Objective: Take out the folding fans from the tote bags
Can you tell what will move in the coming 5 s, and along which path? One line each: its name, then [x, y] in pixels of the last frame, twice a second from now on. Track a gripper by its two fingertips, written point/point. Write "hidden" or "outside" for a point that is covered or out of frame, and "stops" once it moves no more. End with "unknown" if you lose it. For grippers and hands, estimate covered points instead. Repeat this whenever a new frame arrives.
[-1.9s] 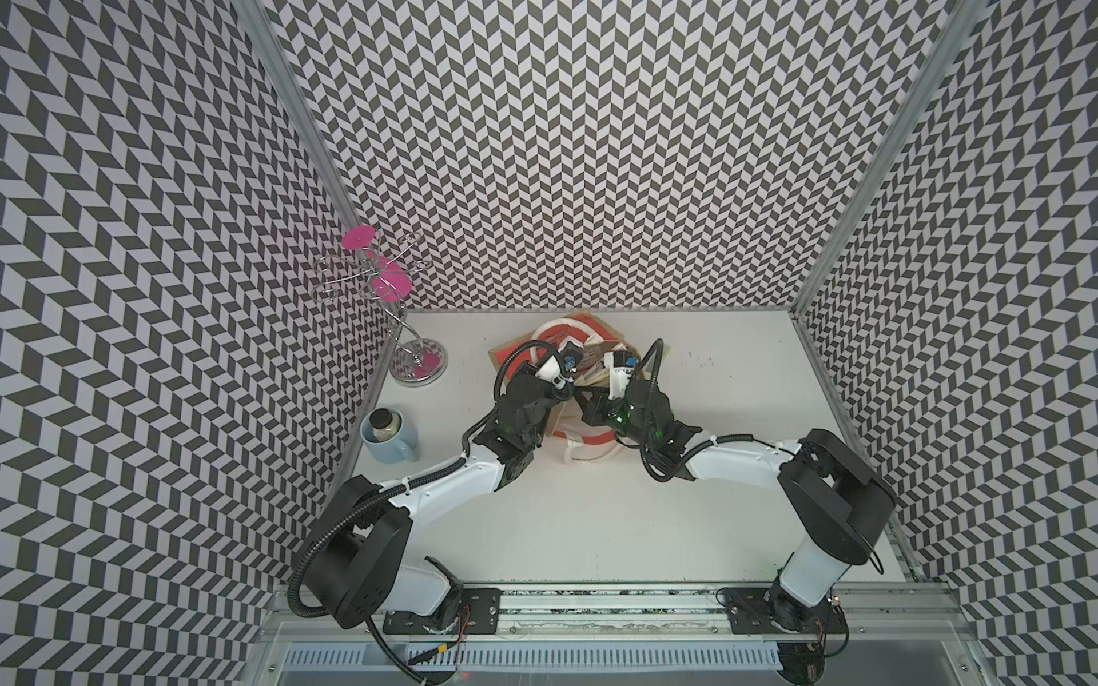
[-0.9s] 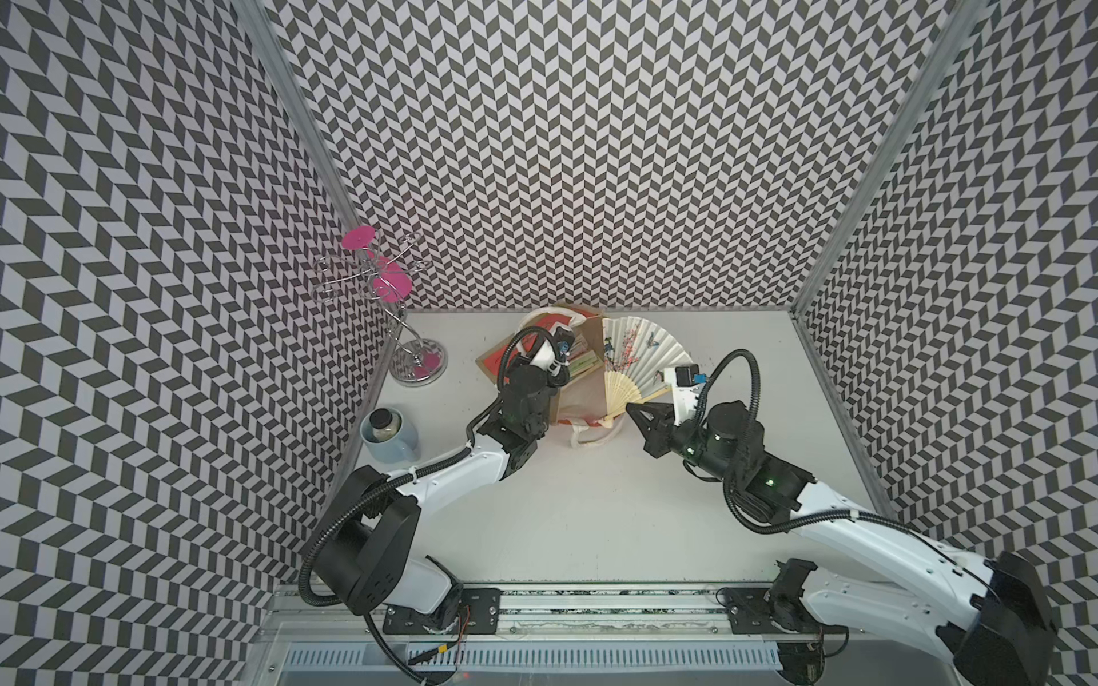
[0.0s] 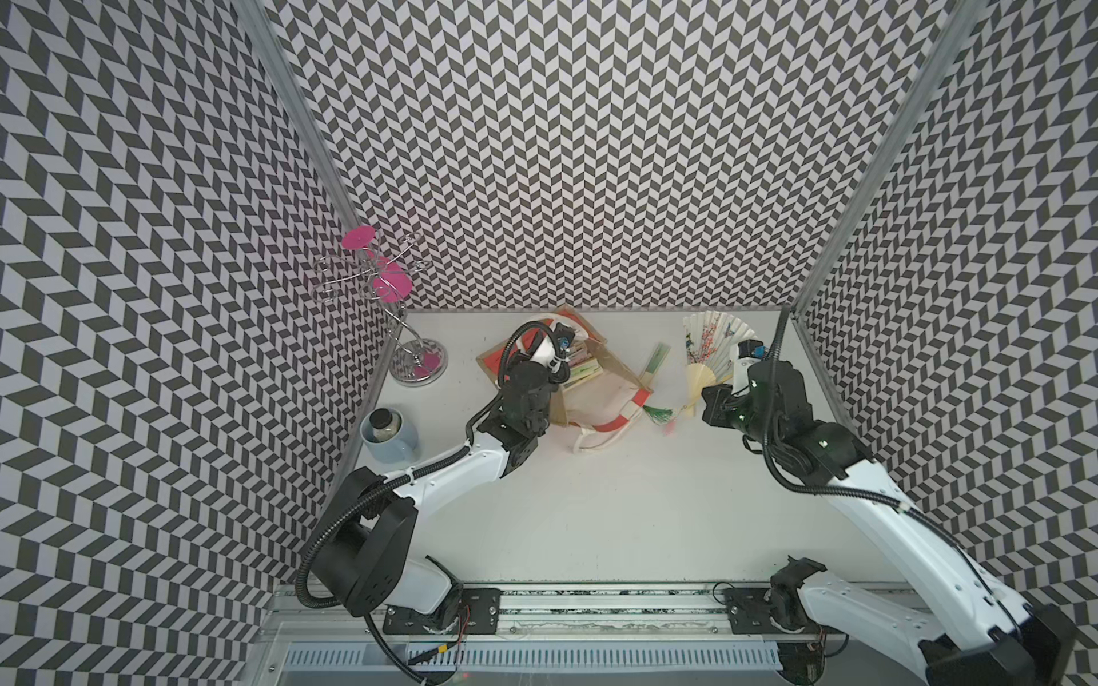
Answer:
white folding fan with pink tassel: [712, 355] [713, 394] [710, 407] [710, 411] [712, 411] [714, 410] [711, 408] [706, 405] [701, 401] stops
right gripper: [700, 394]/[703, 389] [704, 419]/[711, 418] [701, 423]/[712, 424] [702, 423]/[713, 425] [706, 418]/[715, 423] [710, 413]/[717, 420] [701, 426]/[709, 433] [698, 423]/[703, 428] [695, 422]/[700, 426] [688, 419]/[695, 423] [687, 417]/[694, 420]

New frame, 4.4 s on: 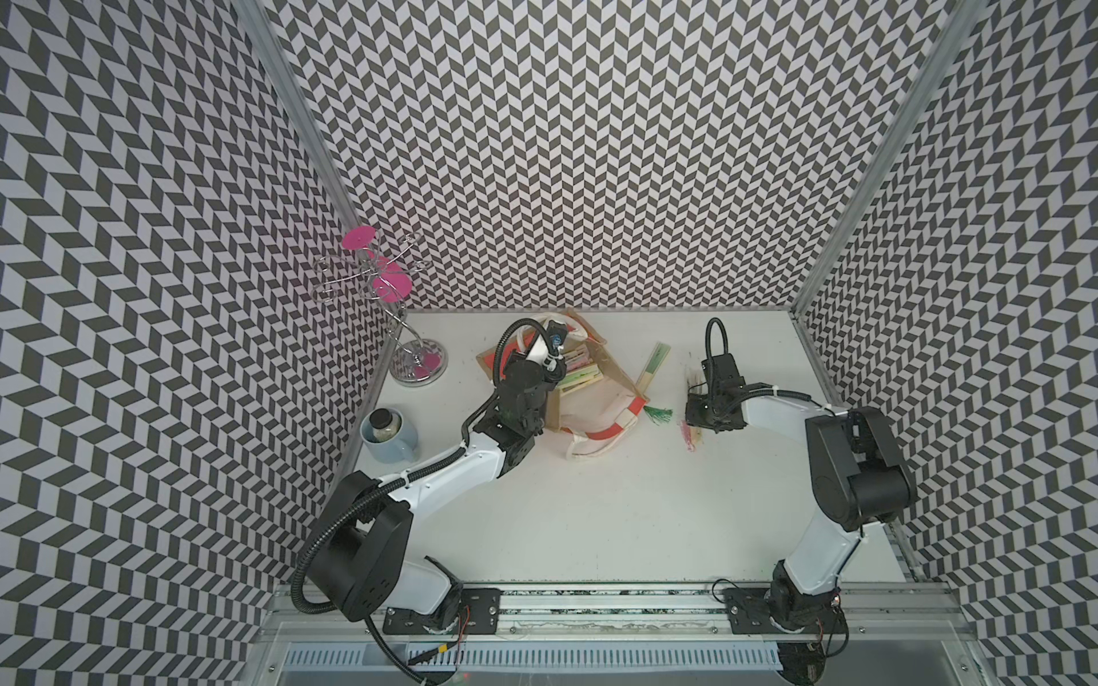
white folding fan with pink tassel: [697, 400] [697, 400] [697, 398] [687, 389] [676, 379] [675, 380] [673, 381] [668, 381] [666, 381] [664, 382] hidden
right gripper: [688, 420]/[695, 424] [688, 417]/[695, 420] [685, 417]/[693, 420] [678, 402]/[684, 405] [671, 386]/[674, 389] [671, 383]/[674, 387] [674, 381]/[678, 384] [661, 389]/[665, 394] [657, 397]/[662, 402] stops

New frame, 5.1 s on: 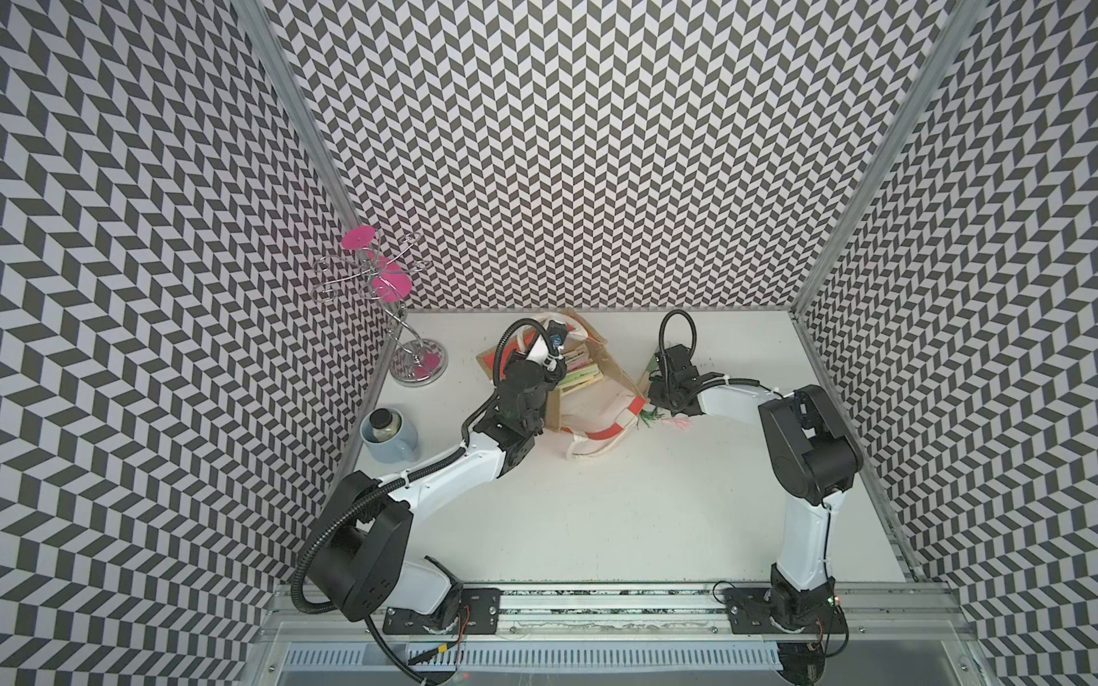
right gripper: [650, 400]/[655, 405] [667, 410]/[674, 413] [673, 409]/[680, 413] [680, 406]/[686, 409] [690, 400]/[693, 403] [681, 400]/[684, 403] [681, 391]/[690, 401] [693, 377]/[700, 387] [629, 372]/[639, 387] [593, 397]/[602, 404] [577, 400]/[585, 405]

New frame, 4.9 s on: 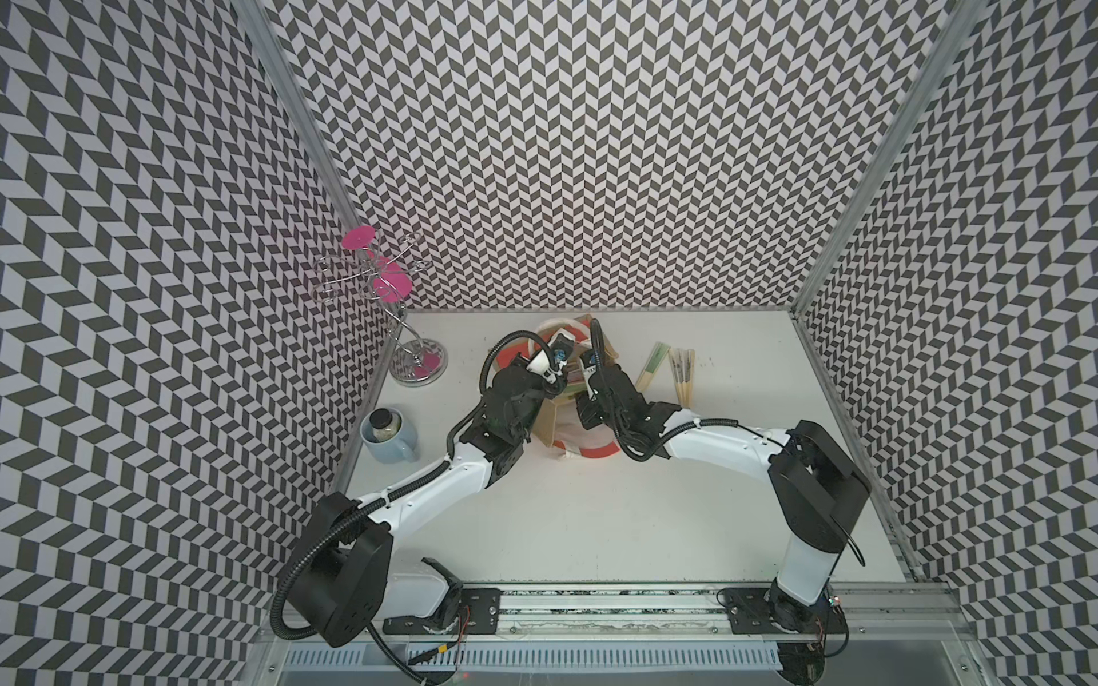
burlap tote bag with red trim: [568, 388] [569, 392] [572, 397] [574, 401] [575, 401] [576, 401] [576, 401] [576, 405] [576, 409] [573, 399] [565, 392]
right gripper: [576, 400]/[585, 405] [578, 400]/[586, 403] [576, 402]/[585, 399] [566, 400]/[578, 394] [562, 400]/[574, 393] [560, 401]/[571, 393] [561, 403]/[573, 396] [559, 409]/[568, 403] [568, 411]/[575, 406] [583, 408]/[591, 403] [596, 400]/[605, 395]

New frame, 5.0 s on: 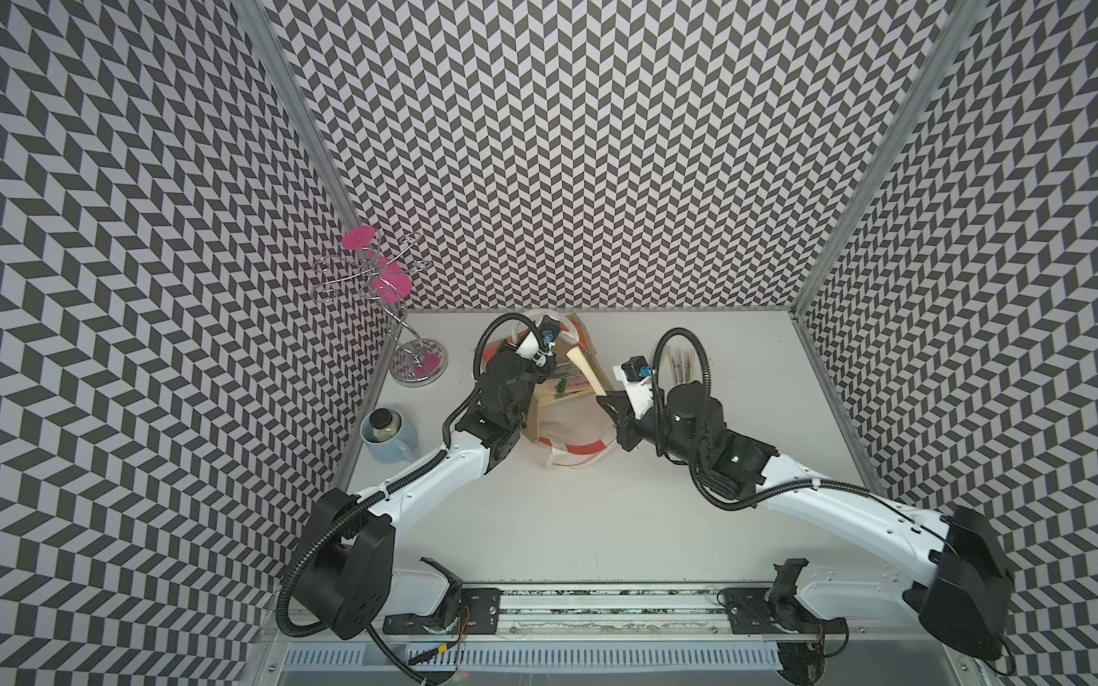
lime green folding fan: [597, 386] [690, 360] [722, 391] [724, 393] [728, 397] [734, 393] [735, 391] hidden [734, 391] stops
left gripper: [549, 322]/[556, 328] [547, 321]/[554, 326] [547, 321]/[554, 326] [547, 321]/[554, 326] [549, 321]/[555, 326] [552, 321]/[558, 326] [552, 321]/[559, 326] [552, 321]/[559, 326] [556, 322]/[563, 327] [559, 322]/[566, 328] [564, 343]/[571, 348]
right gripper: [597, 400]/[606, 394] [682, 358]/[692, 355] [717, 384]/[724, 381] [719, 384]/[726, 381] [721, 392]/[728, 387] [727, 387]/[737, 393] [735, 384]/[743, 393] [676, 362]/[688, 380] [607, 415]/[622, 424] [573, 415]/[587, 413] [566, 410]/[580, 404]

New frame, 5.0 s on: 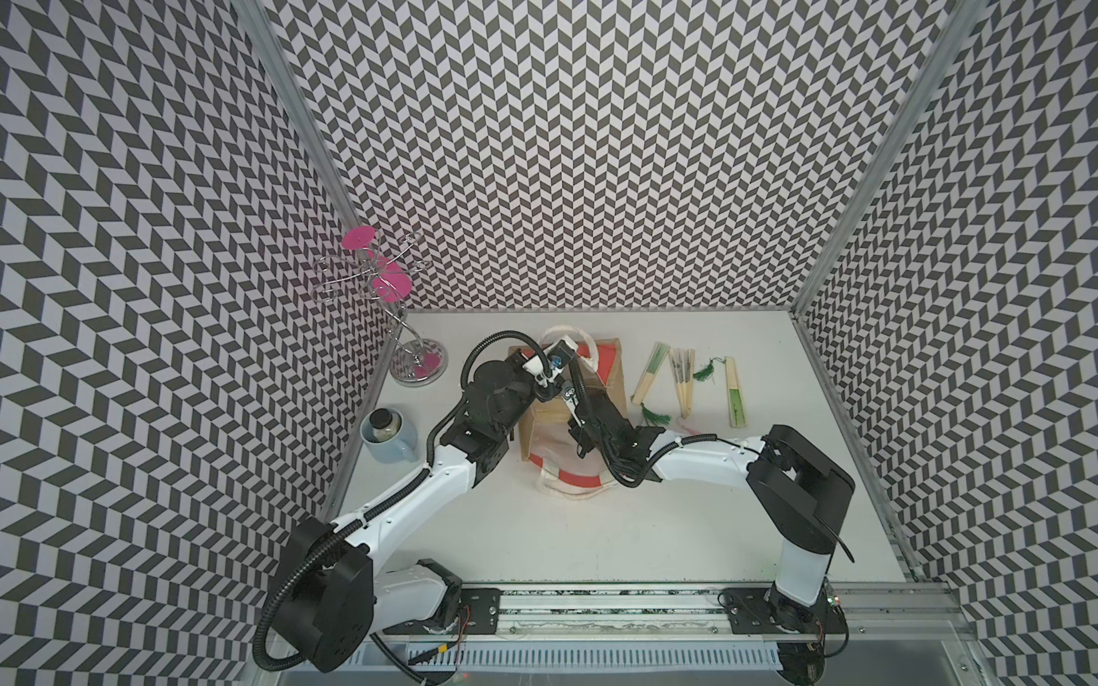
pink folding fan: hidden hidden hidden hidden hidden hidden hidden [588, 389] [620, 369] [719, 354] [718, 402]
left gripper: [564, 345]/[571, 350] [568, 357]/[575, 362] [568, 359]/[575, 364] [568, 362]/[575, 367] [568, 362]/[575, 367] [567, 359]/[574, 364] [565, 343]/[572, 348] [561, 329]/[568, 334] [551, 320]/[558, 325] [543, 317]/[550, 322] [542, 317]/[549, 322]
right gripper: [566, 410]/[580, 403] [558, 417]/[571, 408] [555, 417]/[568, 408] [553, 417]/[565, 408] [554, 417]/[563, 410] [558, 418]/[565, 411] [568, 414]/[574, 409] [587, 399]/[594, 394] [617, 376]/[627, 371] [712, 351]/[724, 348] [711, 397]/[721, 393]

